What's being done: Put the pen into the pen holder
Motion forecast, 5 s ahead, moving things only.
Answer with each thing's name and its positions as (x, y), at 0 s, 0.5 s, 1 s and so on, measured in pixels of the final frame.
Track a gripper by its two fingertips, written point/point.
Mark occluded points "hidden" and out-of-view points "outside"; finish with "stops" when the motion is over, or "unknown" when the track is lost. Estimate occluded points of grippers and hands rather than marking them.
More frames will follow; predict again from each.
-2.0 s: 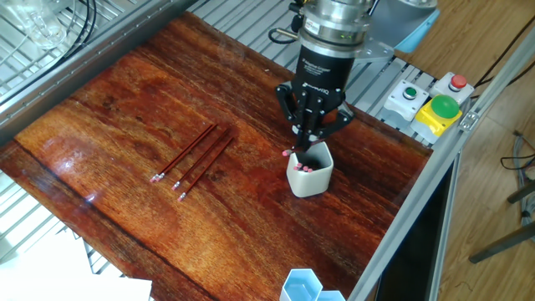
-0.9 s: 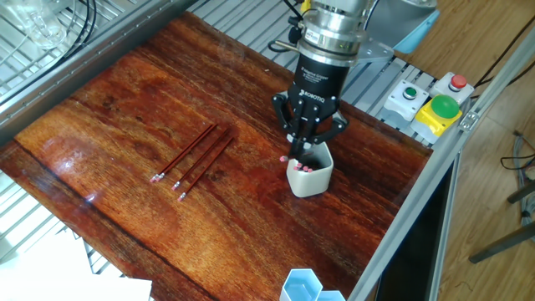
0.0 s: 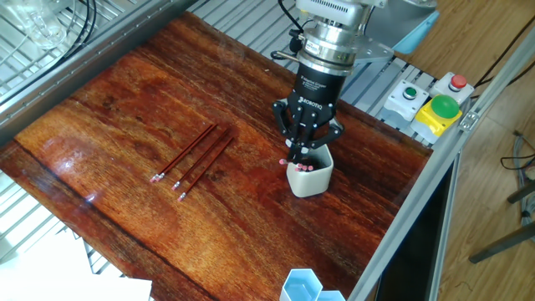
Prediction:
gripper: (295, 159)/(295, 158) (310, 163)/(289, 153) (318, 161)/(294, 151) (315, 142)/(297, 133) (301, 117)/(289, 110) (256, 128)/(247, 123) (235, 149)/(234, 149) (237, 155)/(236, 155) (246, 145)/(245, 145) (244, 154)/(244, 154) (237, 160)/(236, 160)

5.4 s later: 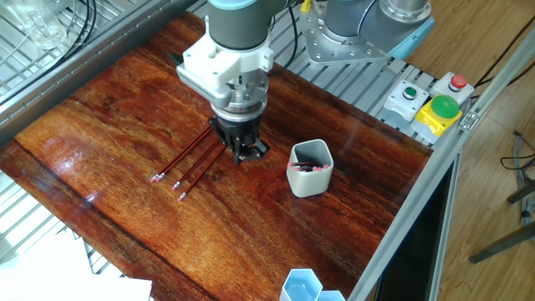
gripper: (240, 162)/(239, 161) (237, 162)/(236, 161) (210, 171)/(209, 170) (210, 179)/(209, 179) (203, 184)/(203, 184) (185, 174)/(185, 174) (174, 170)/(174, 170) (174, 176)/(174, 176) (175, 185)/(174, 184) (184, 174)/(184, 173) (191, 176)/(186, 171)

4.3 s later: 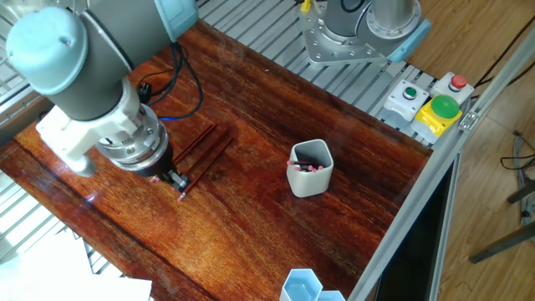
red pencil with pink eraser: (206, 169) (206, 169) (206, 169) (206, 169) (206, 169) (206, 169) (206, 169) (206, 169) (202, 165) (196, 158) (186, 165)
gripper: (178, 182)/(178, 182) (190, 170)/(188, 169) (195, 177)/(184, 171) (199, 177)/(186, 170) (203, 178)/(191, 171) (206, 176)/(196, 170) (209, 176)/(199, 170) (207, 174)/(202, 171) (201, 174)/(201, 173) (197, 166)/(197, 166) (189, 159)/(189, 159)

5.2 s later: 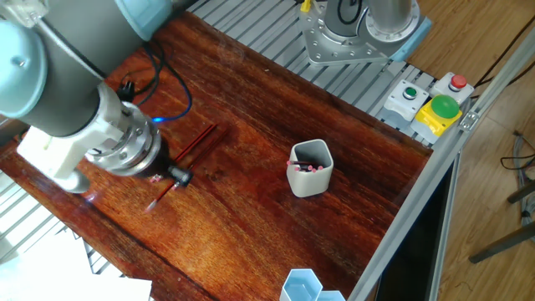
red pencil with pink eraser: (179, 176) (166, 197) (165, 204) (165, 203) (167, 191) (168, 180) (166, 194) (163, 215) (177, 189) (183, 185) (184, 179)
gripper: (182, 174)/(182, 174) (169, 198)/(168, 198) (171, 196)/(171, 195) (158, 216)/(157, 215) (148, 202)/(148, 202) (173, 169)/(172, 169) (171, 209)/(171, 209) (168, 213)/(167, 213) (184, 185)/(183, 184) (190, 180)/(190, 179) (185, 178)/(185, 178)

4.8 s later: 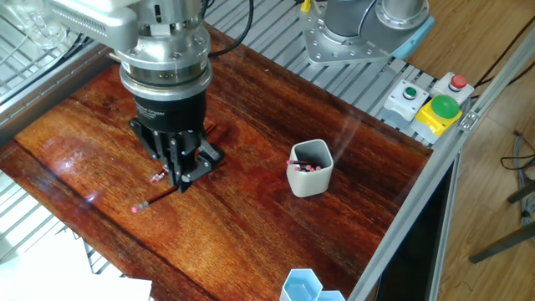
red pencil with pink eraser: (176, 189) (198, 165) (222, 153) (233, 151) (243, 149) (255, 143) (257, 138) (265, 133) (273, 135) (278, 134) (282, 134)
gripper: (184, 184)/(183, 183) (205, 158)/(204, 158) (230, 148)/(230, 148) (232, 152)/(232, 152) (247, 143)/(246, 143) (258, 140)/(257, 140) (254, 136)/(254, 136) (271, 129)/(271, 129) (274, 135)/(274, 135) (273, 139)/(273, 138) (283, 132)/(283, 132)

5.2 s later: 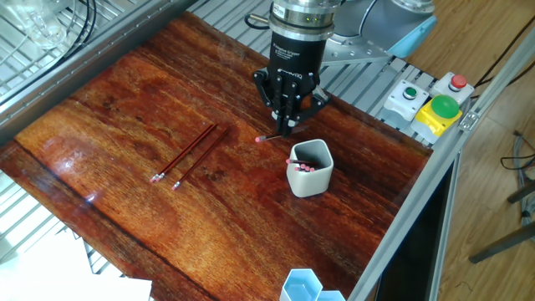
red pencil with pink eraser: (303, 163) (303, 163) (303, 163) (304, 166) (306, 168) (303, 173) stops
red pencil with pink eraser: (283, 134) (280, 140) (282, 150) (282, 161) (283, 163) (288, 166) (298, 164) stops
gripper: (285, 132)/(284, 131) (283, 137)/(282, 137) (283, 147)/(283, 147) (283, 157)/(282, 157) (283, 161)/(282, 161) (284, 165)/(284, 165) (294, 168)/(282, 161) (309, 165)/(292, 155) (310, 151)/(297, 142) (285, 119)/(277, 115) (228, 108)/(225, 106)

